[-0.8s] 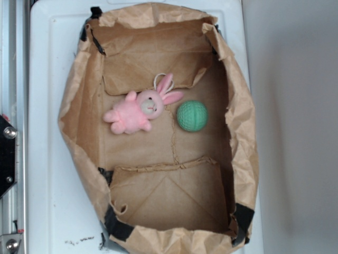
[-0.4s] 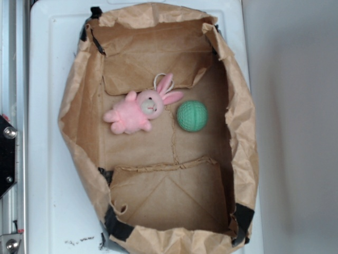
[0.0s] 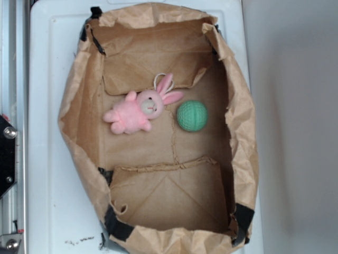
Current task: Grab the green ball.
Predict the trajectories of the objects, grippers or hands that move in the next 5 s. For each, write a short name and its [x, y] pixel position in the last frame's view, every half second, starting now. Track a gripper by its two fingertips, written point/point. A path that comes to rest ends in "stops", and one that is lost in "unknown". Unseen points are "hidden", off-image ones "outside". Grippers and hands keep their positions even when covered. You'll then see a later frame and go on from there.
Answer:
black robot gripper: outside outside outside [133, 177]/[135, 87] [152, 178]/[157, 91] [169, 179]/[178, 95] [170, 164]/[185, 85] [171, 156]/[186, 79] [173, 155]/[187, 79] [176, 152]/[190, 81] [180, 147]/[195, 85]

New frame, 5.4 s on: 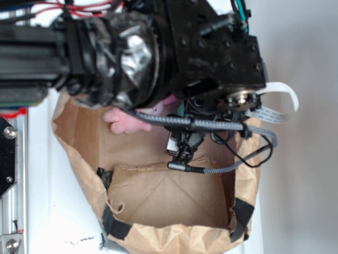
green ball: [192, 116] [192, 116] [192, 116] [191, 116] [186, 119] [185, 119] [181, 117] [176, 115] [176, 110] [161, 102] [148, 89]
black robot gripper: [182, 144]/[199, 88] [187, 145]/[203, 90] [193, 144]/[205, 93] [189, 141]/[199, 97] [182, 138]/[192, 102] [181, 134]/[189, 104] [176, 133]/[186, 102] [172, 132]/[182, 98] [174, 129]/[180, 91] [160, 123]/[162, 81] [148, 111]/[148, 67]

